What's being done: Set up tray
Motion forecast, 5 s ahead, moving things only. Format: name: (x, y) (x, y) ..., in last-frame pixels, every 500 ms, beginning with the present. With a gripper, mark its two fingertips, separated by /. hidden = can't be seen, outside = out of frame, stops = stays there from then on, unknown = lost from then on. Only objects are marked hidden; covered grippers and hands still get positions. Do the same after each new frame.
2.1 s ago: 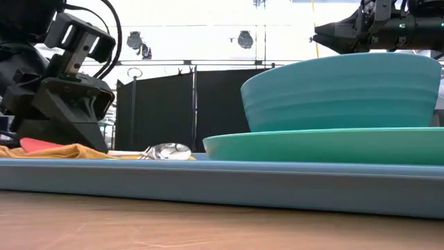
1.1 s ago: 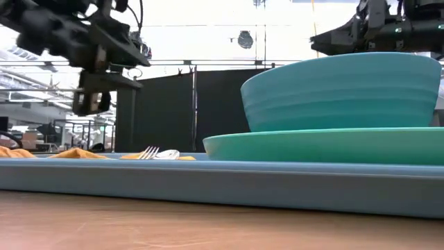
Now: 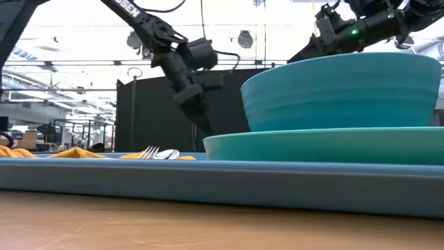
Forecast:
robot's left gripper: (212, 132)/(211, 132) (226, 142)/(224, 145) (232, 140)/(229, 143) (228, 139)/(227, 137) (233, 131)/(232, 128) (218, 95)/(218, 92) (215, 98)/(215, 95) stops
robot's right gripper: (288, 66)/(290, 69) (288, 67)/(291, 70) (288, 65)/(290, 69) (275, 85)/(277, 89) (261, 125)/(263, 129) (249, 153)/(252, 156) (244, 144)/(246, 147) (248, 144)/(251, 147) (258, 165)/(260, 166) (258, 169)/(258, 169) (241, 138)/(241, 138)

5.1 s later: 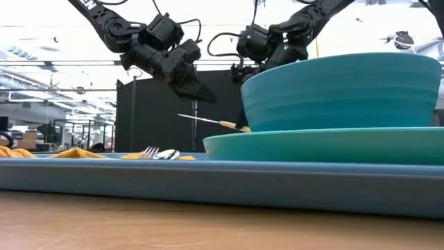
knife with yellow handle: (222, 124) (208, 112) (195, 100) (198, 107) hidden hidden hidden hidden hidden hidden hidden
robot's left gripper: (216, 98)/(215, 95) (188, 86)/(187, 83) (169, 77)/(170, 74) (171, 75)/(173, 73) (169, 75)/(171, 74) (121, 121)/(125, 123) (72, 141)/(83, 141) (57, 133)/(70, 132) (43, 146)/(59, 147) (43, 155)/(58, 157) (38, 165)/(53, 169)
robot's right gripper: (239, 131)/(239, 132) (231, 127)/(231, 127) (221, 117)/(221, 118) (200, 110)/(202, 110) (186, 86)/(186, 86) (187, 93)/(187, 93) (204, 107)/(206, 105) (236, 56)/(241, 57) (275, 31)/(279, 34) (276, 35)/(278, 37) (276, 37)/(279, 40)

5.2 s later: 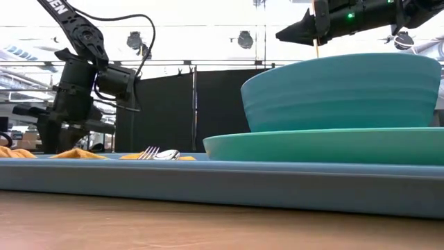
spoon with red handle: (118, 158) (118, 158) (118, 158) (118, 158) (119, 158) (127, 158) (136, 158) stops
knife with yellow handle: hidden hidden (91, 112) (84, 123) (74, 132) (60, 140) (76, 148) (73, 157) stops
fork with orange handle: (125, 158) (125, 158) (125, 158) (125, 158) (128, 158) (146, 158) (178, 159) stops
robot's left gripper: (45, 166)/(52, 167) (74, 151)/(80, 152) (72, 114)/(79, 112) (53, 138)/(62, 134) (47, 134)/(56, 130) (27, 140)/(36, 137) (49, 157)/(58, 154) (39, 163)/(65, 150) (118, 133)/(137, 119) (166, 142)/(183, 126) (153, 145)/(168, 129)
robot's right gripper: (276, 38)/(279, 40) (276, 38)/(279, 40) (276, 39)/(279, 41) (276, 38)/(279, 41) (276, 38)/(279, 41) (276, 37)/(279, 41) (276, 37)/(279, 40) (275, 40)/(278, 43) (253, 51)/(256, 55) stops

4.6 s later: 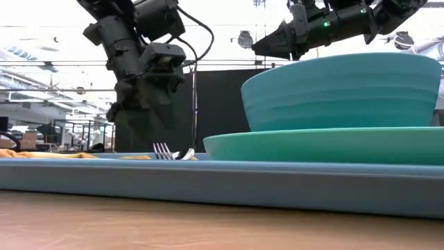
fork with orange handle: (180, 159) (180, 159) (180, 159) (195, 158) (181, 151) (119, 139) (105, 136) (94, 136) (99, 144) (103, 151) (110, 153)
teal bowl: (341, 96) (341, 96) (341, 96) (347, 96) (356, 95) stops
green plate: (343, 147) (343, 147) (343, 147) (348, 147) (355, 147) stops
robot's left gripper: (159, 144)/(175, 129) (154, 145)/(168, 129) (160, 154)/(171, 140) (169, 144)/(170, 143) (160, 128)/(160, 128) (115, 118)/(115, 118) (122, 106)/(122, 106) (111, 103)/(111, 103) (109, 131)/(109, 131) (137, 133)/(137, 133) (159, 129)/(159, 129)

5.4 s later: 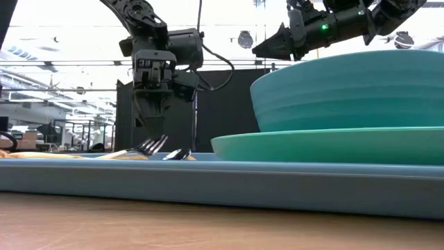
fork with orange handle: (115, 154) (124, 157) (132, 160) (132, 160) (132, 159) (133, 156) stops
robot's left gripper: (160, 139)/(160, 138) (171, 139)/(172, 133) (177, 128)/(178, 123) (178, 139)/(179, 134) (177, 148)/(177, 143) (176, 147)/(176, 147) (183, 144)/(183, 144) (188, 129)/(188, 129) (178, 138)/(178, 138) (184, 134)/(184, 134) (188, 134)/(188, 134)

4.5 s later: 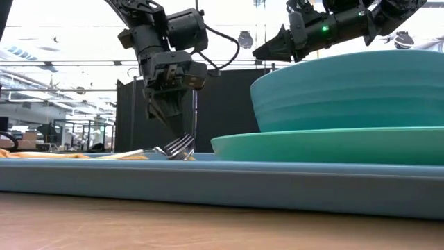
robot's left gripper: (184, 134)/(184, 134) (188, 134)/(188, 134) (187, 134)/(187, 134) (183, 136)/(183, 136) (180, 135)/(180, 135) (176, 135)/(176, 135) (177, 126)/(180, 125) (159, 69)/(161, 67) (129, 73)/(129, 69) (119, 79)/(117, 75) (117, 79)/(114, 75)
robot's right gripper: (253, 57)/(256, 59) (253, 57)/(256, 59) (253, 57)/(256, 59) (253, 57)/(255, 59) (253, 56)/(255, 59) (253, 55)/(255, 58) (253, 55)/(255, 58) (302, 1)/(299, 10) (340, 26)/(338, 34) (349, 41)/(343, 50) (343, 57)/(337, 64)

